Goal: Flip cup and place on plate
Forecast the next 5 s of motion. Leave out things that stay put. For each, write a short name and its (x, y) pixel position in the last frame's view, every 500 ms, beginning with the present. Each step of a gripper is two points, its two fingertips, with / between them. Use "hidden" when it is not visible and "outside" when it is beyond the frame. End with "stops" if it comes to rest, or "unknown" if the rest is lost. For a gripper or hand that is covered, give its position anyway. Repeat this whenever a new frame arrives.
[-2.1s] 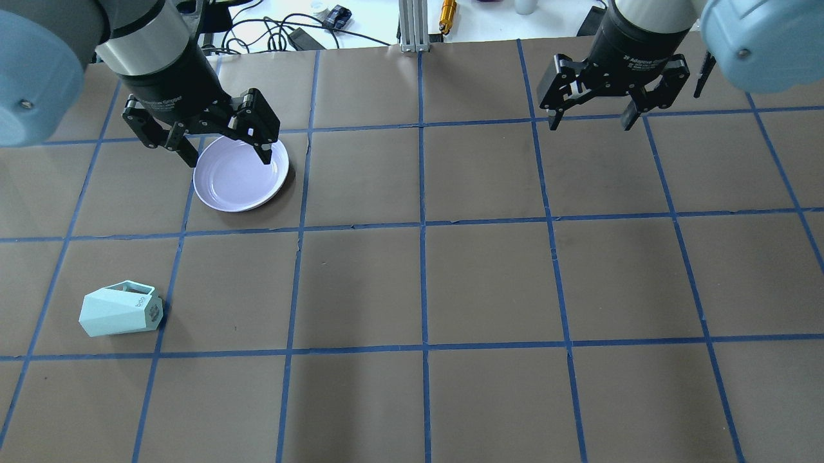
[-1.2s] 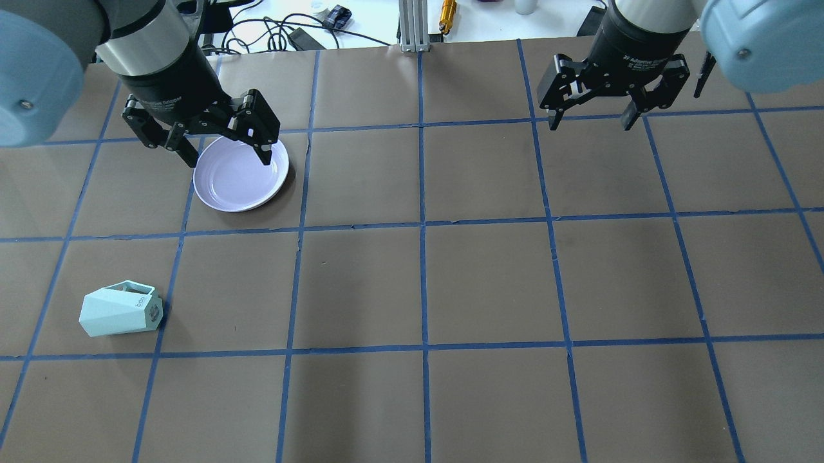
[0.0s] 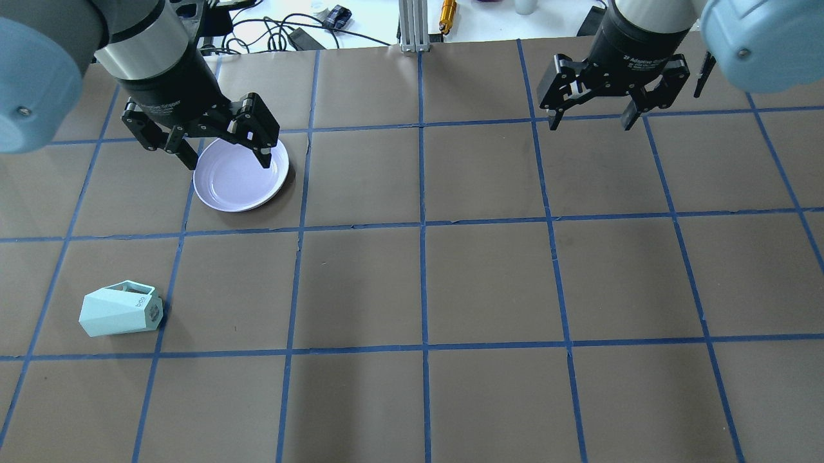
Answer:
robot's left gripper: (200, 165)/(267, 163) (192, 163)/(258, 164) (121, 174)/(185, 169) (55, 197)/(111, 192) (27, 228)/(71, 223) (31, 248)/(64, 239) (44, 271)/(67, 257) (67, 296)/(77, 280) (83, 311)/(83, 295) (101, 310)/(95, 298) (108, 309)/(105, 305)

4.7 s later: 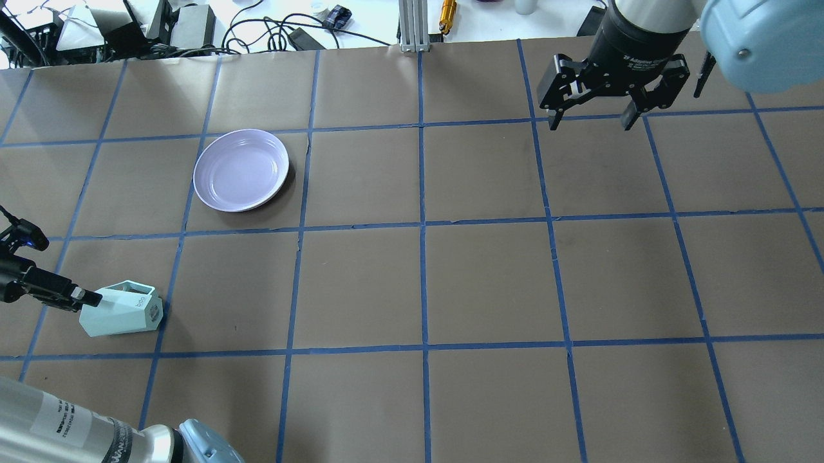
mint green faceted cup: (121, 310) (113, 296) (105, 282) (97, 268) (126, 232) (156, 195) (183, 168) (207, 154) (225, 144) (228, 151) (232, 155)
robot's left gripper: (105, 310)/(100, 300) (107, 308)/(106, 307) (91, 298)/(90, 298) (85, 267)/(84, 266) (119, 223)/(120, 222) (172, 183)/(174, 183) (200, 165)/(202, 166) (223, 150)/(225, 151) (236, 146)/(238, 147) (239, 153)/(240, 154) (239, 155)/(245, 159)

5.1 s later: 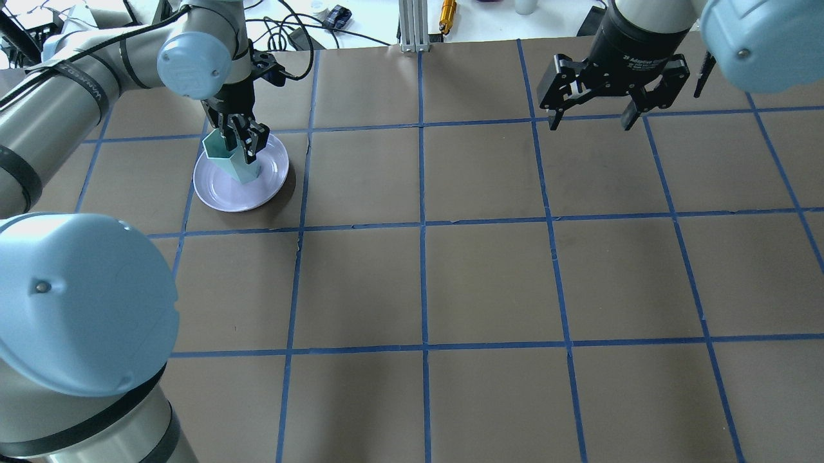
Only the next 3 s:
robot's left gripper: (234, 151)/(248, 160) (210, 125)/(246, 145) (180, 127)/(229, 144) (175, 175)/(236, 180) (180, 204)/(245, 206) (165, 203)/(233, 200) (153, 203)/(223, 200)

